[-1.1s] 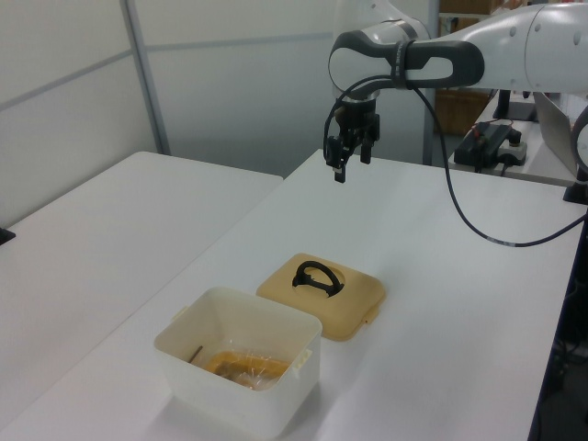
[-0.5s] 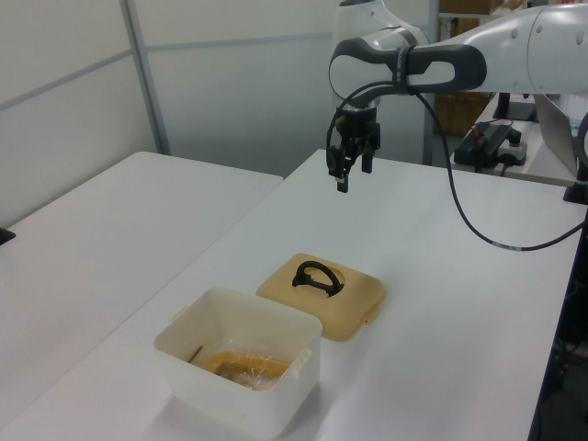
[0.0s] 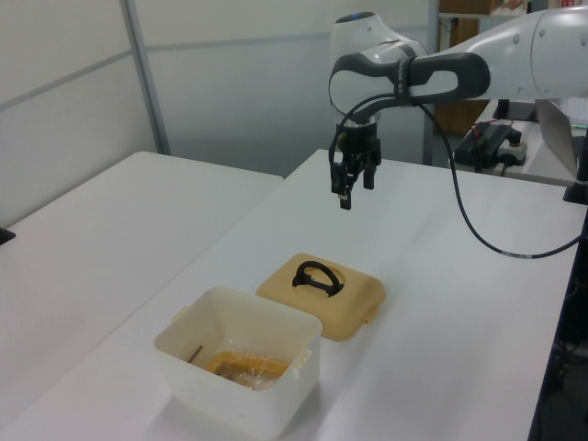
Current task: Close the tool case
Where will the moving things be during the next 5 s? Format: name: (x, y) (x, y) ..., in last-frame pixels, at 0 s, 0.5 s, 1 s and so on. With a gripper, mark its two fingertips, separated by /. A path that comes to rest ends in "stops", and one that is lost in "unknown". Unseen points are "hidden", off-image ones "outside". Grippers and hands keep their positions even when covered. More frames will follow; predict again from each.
tan lid with black handle: (321, 295) (321, 295) (321, 295) (321, 295) (321, 295) (322, 292) (332, 259) (349, 222) (345, 222) (318, 240) (295, 262)
gripper: (369, 189)/(347, 208) (341, 232)/(316, 252) (342, 239)/(316, 261) (336, 254)/(311, 276) (330, 266)/(318, 278) (322, 269)/(319, 272) (331, 237)/(328, 240) (356, 190)/(353, 193) (347, 197)/(344, 200) (319, 214)/(316, 216) (294, 234)/(291, 237)

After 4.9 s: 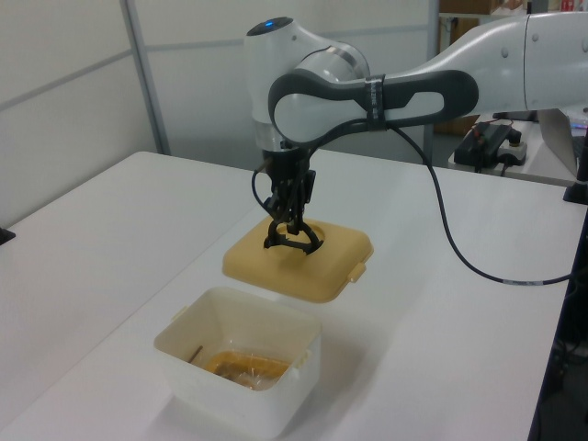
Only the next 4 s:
tan lid with black handle: (298, 258) (283, 277) (266, 306) (247, 331) (243, 335) stops
gripper: (298, 229)/(295, 232) (282, 248)/(279, 252) (264, 278)/(261, 282) (246, 300)/(243, 305) (242, 303)/(232, 315) (248, 292)/(222, 324) (254, 275)/(224, 311) (297, 227)/(271, 259) (338, 178)/(316, 204)

